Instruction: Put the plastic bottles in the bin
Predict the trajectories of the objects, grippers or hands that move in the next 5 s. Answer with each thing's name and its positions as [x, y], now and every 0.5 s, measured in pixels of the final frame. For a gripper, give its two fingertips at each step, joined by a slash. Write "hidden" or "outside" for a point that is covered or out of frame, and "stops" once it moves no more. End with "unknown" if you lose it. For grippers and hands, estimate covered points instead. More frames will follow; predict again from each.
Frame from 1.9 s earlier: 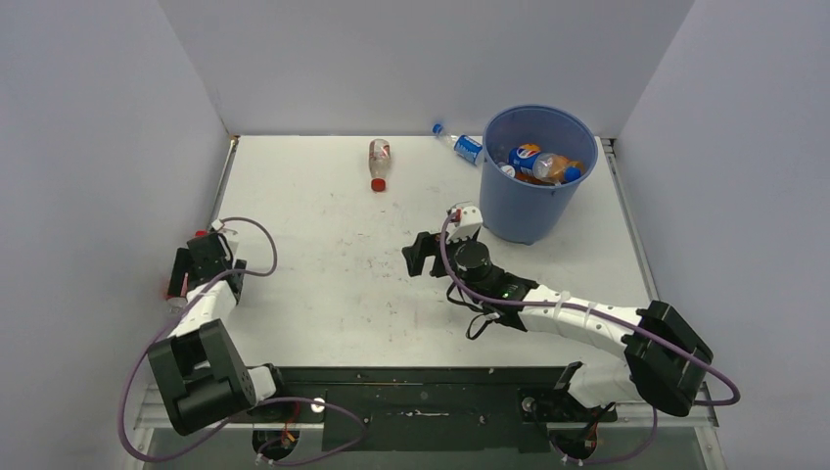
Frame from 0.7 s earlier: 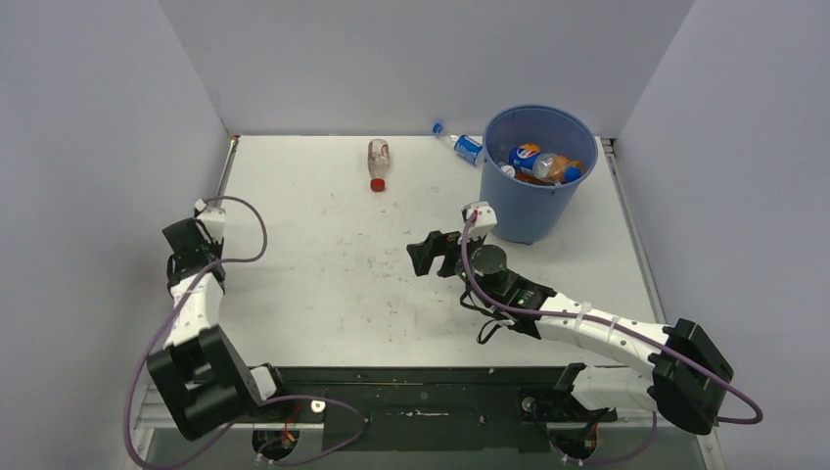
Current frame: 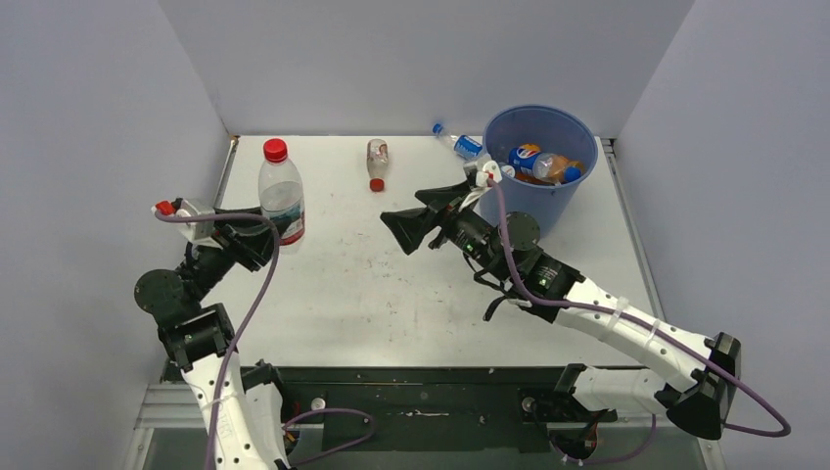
large clear bottle with red cap: [281, 196] [310, 210] [315, 219] [321, 229] [336, 237] [428, 173] [492, 141] [536, 121] [537, 120] [545, 108] [552, 121]
robot's left gripper: [276, 206]/[287, 214] [306, 217]/[313, 226] [310, 223]/[316, 233] [311, 231]/[318, 241] [304, 222]/[326, 254] [268, 204]/[304, 215] [261, 231]/[298, 236] [264, 243]/[301, 255] stops
robot's right gripper: [382, 214]/[415, 192] [326, 178]/[361, 146] [294, 177]/[324, 146] [299, 182]/[310, 171] [311, 203]/[321, 191] [418, 130]/[434, 123] [600, 42]/[616, 51] [565, 87]/[578, 94] [556, 85]/[569, 91] [586, 55]/[600, 62] [581, 93]/[595, 99]

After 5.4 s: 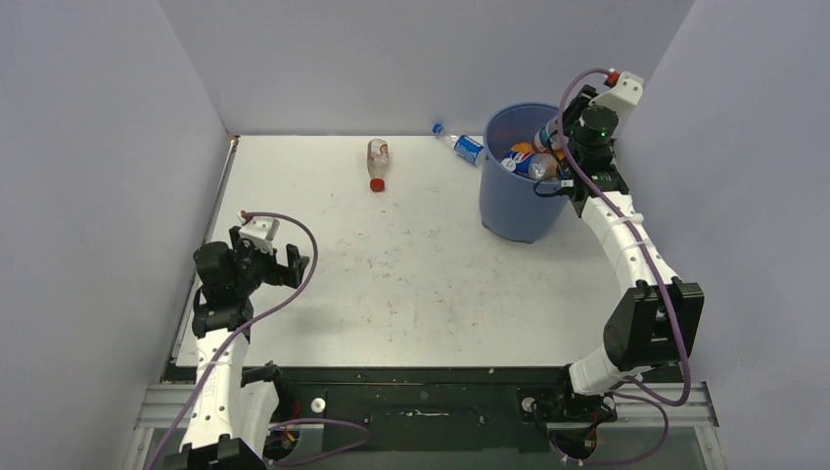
large clear bottle with red cap: [556, 131] [550, 130] [542, 126] [538, 134] [534, 142] [569, 131] [559, 142] [553, 148] stops
robot's left gripper: [272, 245]/[308, 257] [272, 244]/[308, 257] [272, 243]/[308, 256] [275, 243]/[311, 257] [275, 243]/[311, 257] [277, 242]/[312, 257] [277, 242]/[313, 257] [277, 238]/[313, 252] [285, 247]/[318, 253] [272, 243]/[308, 241] [277, 239]/[313, 238]
robot's right gripper: [574, 104]/[587, 111] [569, 110]/[582, 116] [558, 101]/[572, 106] [528, 122]/[542, 126] [543, 132]/[557, 138] [587, 114]/[601, 122] [565, 134]/[599, 156] [564, 120]/[601, 139] [487, 202]/[521, 196] [418, 236]/[454, 224] [366, 189]/[401, 185]

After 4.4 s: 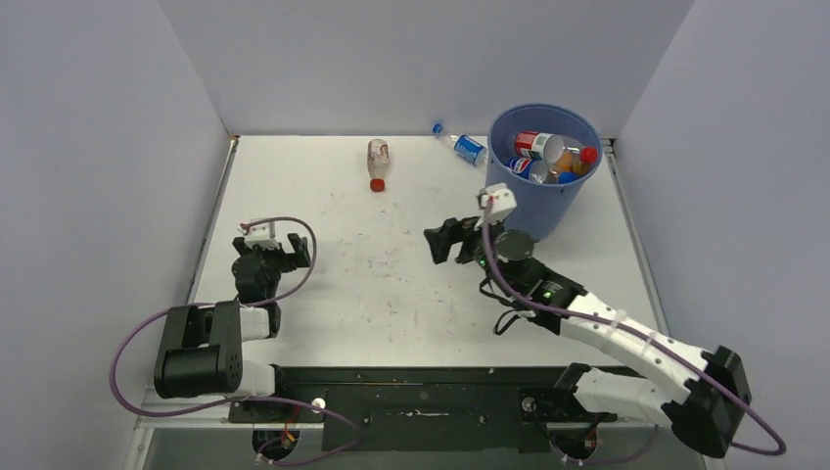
robot's left gripper: [269, 239]/[305, 237] [277, 239]/[314, 238] [275, 239]/[312, 237] [275, 239]/[312, 237] [275, 239]/[311, 237] [275, 239]/[311, 237] [271, 241]/[308, 237] [287, 182]/[313, 161] [346, 165]/[364, 135] [357, 186]/[376, 160] [366, 175]/[383, 150]
robot's right gripper: [427, 230]/[463, 219] [370, 195]/[407, 190] [378, 183]/[410, 182] [370, 183]/[400, 184] [367, 181]/[396, 182] [381, 195]/[412, 195] [369, 213]/[404, 203] [413, 238]/[449, 225] [427, 243]/[463, 231] [436, 245]/[471, 233] [438, 251]/[474, 240]

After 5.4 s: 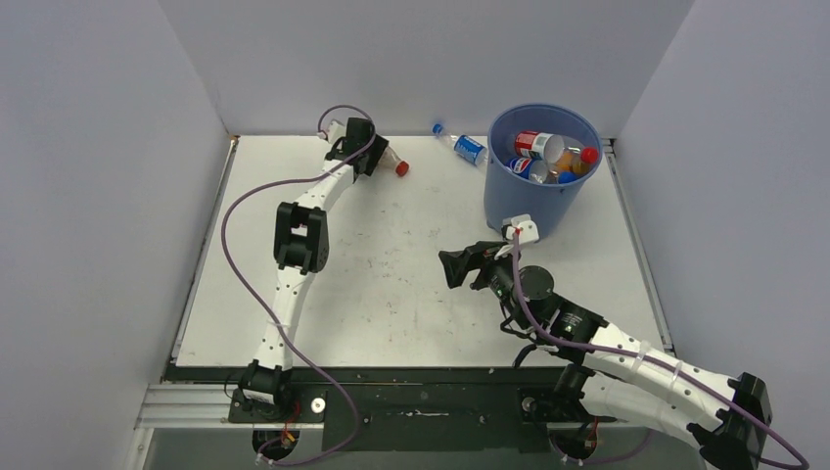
small clear bottle with red cap: [384, 156] [379, 163] [375, 175] [380, 208] [379, 209] [427, 149] [468, 141] [508, 135] [523, 136] [517, 142] [511, 149]
robot's left gripper: [376, 164]/[385, 148] [367, 177]/[376, 160] [384, 201]/[388, 187] [376, 209]/[378, 196] [375, 210]/[377, 198] [347, 219]/[355, 201] [341, 233]/[355, 214] [347, 245]/[363, 225] [353, 251]/[370, 230] [360, 228]/[384, 207] [358, 227]/[382, 207]
robot's right gripper: [441, 252]/[476, 242] [440, 252]/[476, 240] [426, 242]/[459, 225] [388, 256]/[420, 237] [382, 239]/[400, 229] [424, 182]/[445, 176] [537, 119]/[558, 123] [533, 131]/[550, 137] [517, 143]/[548, 155] [490, 136]/[529, 143] [436, 216]/[475, 208]

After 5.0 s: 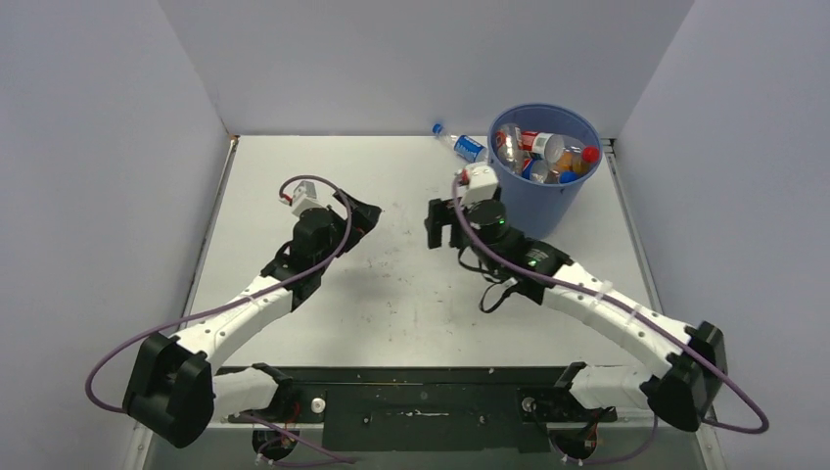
clear Pepsi bottle with blue label and cap: [464, 147] [464, 147] [466, 147] [470, 144] [486, 151] [502, 159] hidden hidden hidden hidden hidden
robot's left gripper: [354, 229]/[378, 208] [336, 254]/[356, 229] [339, 269]/[361, 248] [343, 272]/[366, 252] [348, 275]/[372, 255] [346, 270]/[368, 251] [347, 251]/[371, 234] [427, 172]/[460, 167] [468, 168]/[505, 164] [466, 164]/[505, 161] [486, 160]/[504, 159]
robot's right gripper: [427, 221]/[466, 211] [401, 167]/[437, 157] [430, 165]/[460, 156] [448, 157]/[480, 152] [457, 166]/[488, 162] [404, 156]/[437, 147] [429, 152]/[472, 145] [548, 153]/[594, 166] [559, 181]/[602, 194] [563, 187]/[605, 200] [561, 190]/[603, 201]

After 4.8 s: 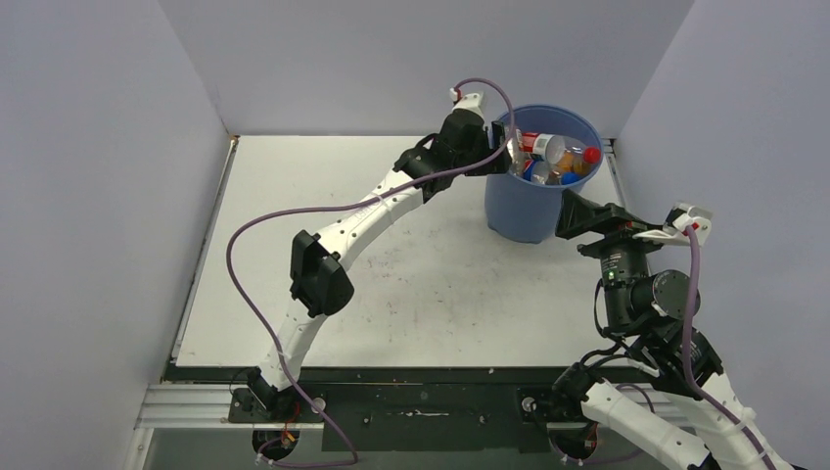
large clear bottle with red cap: [556, 148] [556, 168] [553, 178] [490, 180] [397, 187] [384, 187] [386, 188] [395, 194] stops
small clear bottle with red cap: [514, 151] [516, 159] [514, 166] [452, 168] [356, 186] [342, 191] [343, 192] [352, 195] stops
clear Pepsi bottle with blue label and cap: hidden hidden hidden [511, 161] [507, 161] [507, 161] [507, 161] [506, 161] [498, 168] [482, 184] [472, 192]
blue plastic bin: [541, 173] [544, 186] [541, 192] [478, 195] [385, 205] [371, 205] [373, 206] [382, 210] stops
robot's left gripper: [480, 162]/[507, 160] [489, 154]/[494, 153] [486, 156]/[489, 156] [422, 161]/[424, 161] [317, 189]/[320, 188] [310, 193]/[312, 192] [311, 191]/[313, 190] [310, 193]/[313, 193] [325, 198]/[328, 197] stops
robot's right gripper: [564, 188]/[606, 201] [559, 190]/[602, 201] [555, 187]/[599, 200] [542, 179]/[586, 194] [556, 159]/[584, 186] [541, 184]/[551, 213] [538, 170]/[543, 198] [547, 139]/[567, 162] [517, 133]/[542, 143] [495, 161]/[520, 167] [467, 168]/[492, 173]

